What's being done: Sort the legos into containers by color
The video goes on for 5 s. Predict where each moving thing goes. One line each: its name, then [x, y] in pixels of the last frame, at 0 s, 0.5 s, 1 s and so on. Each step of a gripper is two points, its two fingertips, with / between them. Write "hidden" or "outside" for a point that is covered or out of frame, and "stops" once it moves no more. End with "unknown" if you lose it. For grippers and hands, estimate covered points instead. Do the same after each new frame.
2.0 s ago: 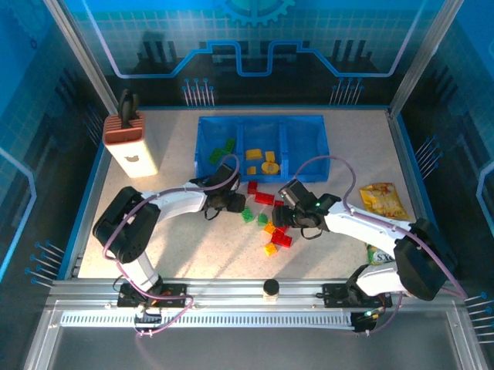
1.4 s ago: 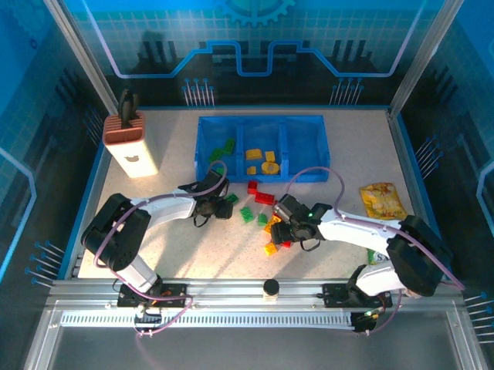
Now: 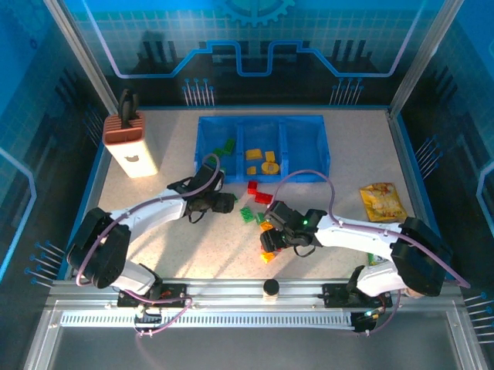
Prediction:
green rectangular lego brick: [230, 200] [228, 203] hidden hidden hidden hidden [221, 161] stops
robot's left gripper: [210, 200]/[228, 203] [218, 196]/[235, 200] [222, 201]/[234, 205] [216, 190]/[224, 192] [214, 154]/[222, 153] [203, 151]/[223, 150] [192, 171]/[212, 169] [195, 184]/[214, 183] [208, 211]/[227, 213] [210, 215]/[230, 219] [240, 193]/[259, 197]
robot's right gripper: [268, 242]/[286, 235] [271, 248]/[290, 241] [272, 247]/[291, 240] [275, 244]/[293, 238] [274, 243]/[295, 237] [274, 240]/[294, 235] [273, 231]/[287, 229] [279, 212]/[285, 211] [302, 155]/[309, 156] [292, 159]/[312, 160] [300, 187]/[321, 189]

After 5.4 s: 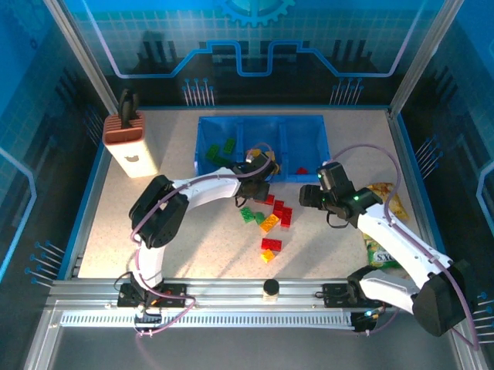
red square lego brick: hidden hidden hidden hidden [296, 157] [311, 146] [311, 146] [311, 146] hidden hidden hidden
long red lego brick: [264, 198] [264, 198] [266, 199] [266, 199] [266, 199] [266, 199] [266, 199] [269, 200] hidden hidden [298, 164]
robot's left gripper: [244, 190]/[260, 193] [245, 186]/[257, 188] [257, 180]/[264, 182] [295, 145]/[302, 147] [296, 140]/[313, 146] [271, 150]/[288, 156] [231, 187]/[248, 192] [215, 198]/[232, 203] [214, 201]/[231, 206] [212, 203]/[229, 207] [212, 210]/[228, 213]
robot's right gripper: [305, 195]/[326, 197] [306, 199]/[326, 202] [307, 200]/[326, 203] [311, 203]/[330, 208] [312, 204]/[331, 209] [292, 213]/[314, 213] [265, 199]/[284, 190] [258, 201]/[274, 190] [261, 205]/[270, 198] [268, 182]/[274, 178] [293, 162]/[301, 161]

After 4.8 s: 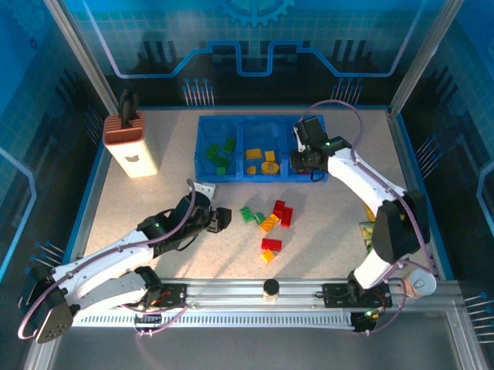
green studded lego brick: [247, 214] [247, 214] hidden hidden hidden hidden hidden hidden hidden hidden [222, 160]
robot's left gripper: [212, 208]/[228, 212] [213, 211]/[228, 214] [216, 217]/[234, 220] [235, 213]/[253, 216] [237, 217]/[255, 220] [238, 218]/[256, 221] [241, 214]/[252, 216] [217, 182]/[225, 181] [212, 155]/[221, 154] [206, 159]/[227, 158] [195, 175]/[216, 173]
robot's right gripper: [296, 162]/[304, 161] [294, 161]/[303, 161] [291, 158]/[312, 158] [291, 185]/[311, 184] [297, 202]/[317, 202] [298, 204]/[318, 205] [299, 208]/[319, 209] [295, 213]/[315, 213] [288, 224]/[308, 222] [284, 221]/[304, 219] [281, 217]/[297, 217]

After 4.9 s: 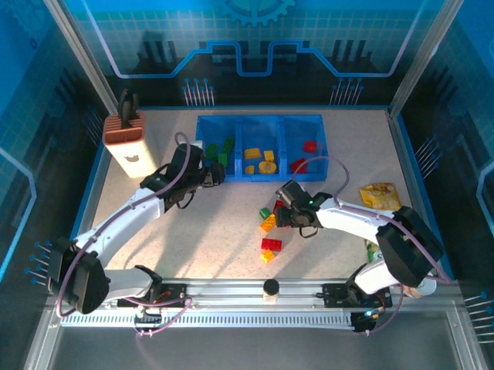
long red lego brick: [286, 217] [289, 216] hidden hidden hidden [300, 160] stops
robot's left gripper: [197, 172]/[219, 170] [192, 181]/[213, 180] [209, 193]/[230, 197] [222, 216]/[242, 223] [231, 228]/[250, 236] [250, 251]/[269, 260] [252, 254]/[272, 263] [238, 246]/[253, 249] [234, 242]/[249, 246] [239, 241]/[247, 244] [250, 174]/[258, 175]
robot's right gripper: [282, 219]/[299, 218] [284, 218]/[295, 218] [301, 193]/[309, 194] [307, 159]/[314, 160] [298, 144]/[318, 146] [303, 174]/[323, 177] [305, 180]/[324, 183] [306, 185]/[325, 188] [308, 188]/[327, 192] [309, 192]/[328, 195] [298, 207]/[316, 209]

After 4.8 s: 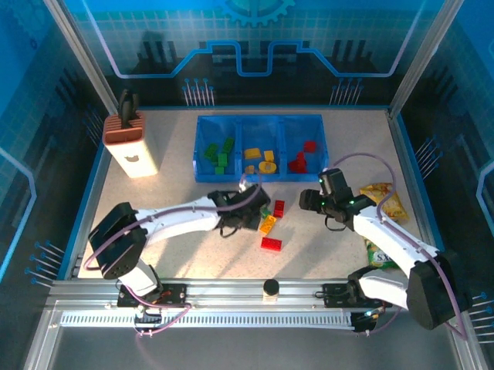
long yellow lego brick: [268, 224] [268, 224] [268, 224] [268, 225] [267, 225] [266, 218] [262, 180] [257, 158] [251, 160] stops
robot's left gripper: [245, 216]/[253, 218] [254, 160]/[262, 161] [245, 153]/[266, 157] [224, 162]/[246, 164] [203, 190]/[225, 191] [199, 195]/[220, 195] [198, 205]/[218, 206] [198, 214]/[217, 214] [213, 218]/[233, 222] [241, 208]/[261, 216] [254, 208]/[271, 217]
robot's right gripper: [305, 199]/[323, 202] [296, 214]/[313, 215] [289, 220]/[308, 219] [276, 219]/[295, 219] [260, 224]/[278, 224] [263, 224]/[271, 224] [261, 167]/[269, 167] [253, 152]/[262, 151] [252, 160]/[273, 157] [274, 186]/[295, 185] [290, 214]/[311, 215]

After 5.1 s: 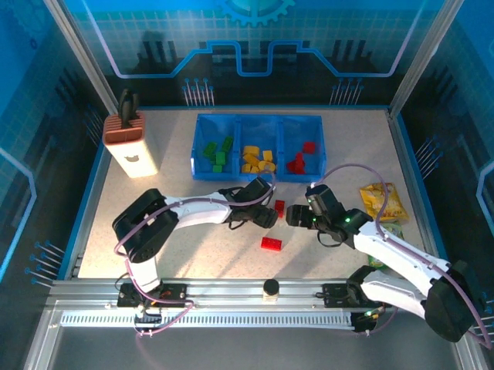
long red lego brick: [271, 244] [271, 244] [271, 244] [271, 244] [271, 244] [271, 244] [267, 248] [268, 242] [290, 191] [304, 167] [308, 165]
robot's left gripper: [254, 208]/[271, 217] [259, 209]/[266, 213] [228, 177]/[236, 178] [208, 163]/[217, 161] [200, 159]/[220, 155] [196, 171]/[216, 168] [193, 178]/[213, 174] [191, 177]/[211, 173] [197, 199]/[217, 199] [209, 219]/[229, 222] [213, 221]/[234, 226]
robot's right gripper: [291, 214]/[312, 215] [293, 216]/[314, 218] [293, 219]/[313, 221] [286, 225]/[307, 226] [281, 227]/[302, 227] [260, 243]/[283, 235] [257, 250]/[273, 241] [263, 241]/[271, 238] [297, 188]/[304, 188] [297, 147]/[311, 149] [297, 147]/[319, 153]

